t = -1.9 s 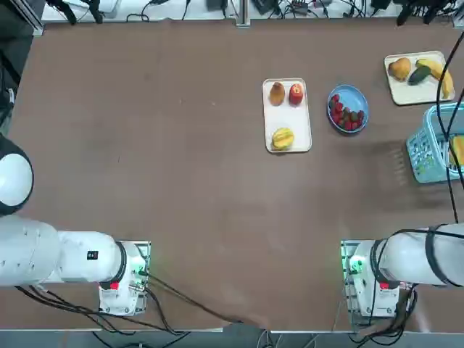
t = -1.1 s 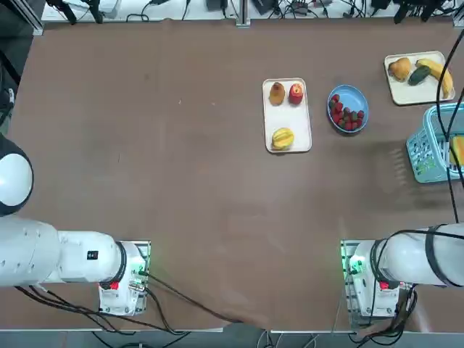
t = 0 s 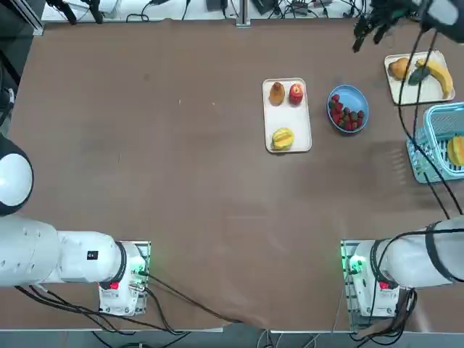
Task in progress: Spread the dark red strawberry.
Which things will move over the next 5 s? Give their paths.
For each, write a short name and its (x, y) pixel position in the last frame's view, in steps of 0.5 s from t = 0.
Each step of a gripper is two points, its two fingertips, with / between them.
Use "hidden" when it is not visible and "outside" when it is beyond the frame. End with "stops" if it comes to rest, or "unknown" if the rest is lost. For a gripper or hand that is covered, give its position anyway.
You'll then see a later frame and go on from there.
dark red strawberry: (345, 116) (345, 116) (345, 116) (345, 116) (345, 116) (345, 115) (343, 113) (343, 110) (342, 104) (348, 91) (356, 99)
right gripper: (355, 51)/(376, 43) (347, 73)/(350, 63) (343, 96)/(346, 89) (342, 102)/(345, 96) (341, 109)/(344, 103) (341, 114)/(344, 108) (342, 115)/(344, 110) (341, 112)/(343, 107) (340, 106)/(343, 101) (347, 94)/(349, 89) (354, 102)/(357, 97)

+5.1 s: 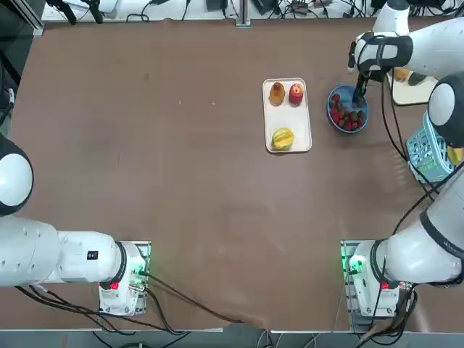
right gripper: (356, 105)/(359, 101) (355, 103)/(358, 98) (355, 103)/(358, 98) (355, 112)/(357, 106) (353, 120)/(356, 114) (353, 121)/(356, 114) (352, 122)/(355, 115) (352, 122)/(355, 115) (352, 121)/(355, 115) (352, 120)/(355, 115) (353, 112)/(356, 107)

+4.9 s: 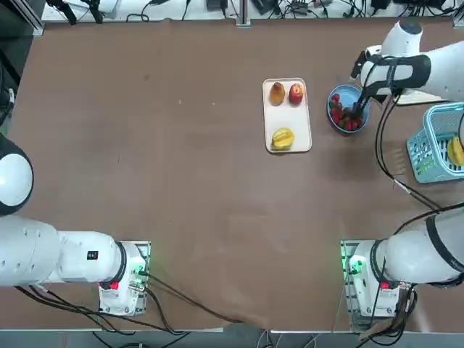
dark red strawberry: (355, 113) (355, 97) (348, 94) (346, 93) (347, 94) stops
right gripper: (353, 116)/(356, 111) (353, 99)/(356, 95) (347, 96)/(349, 91) (344, 91)/(347, 86) (356, 60)/(367, 54) (368, 30)/(387, 23) (392, 19)/(417, 15) (404, 20)/(431, 17) (402, 22)/(429, 20) stops

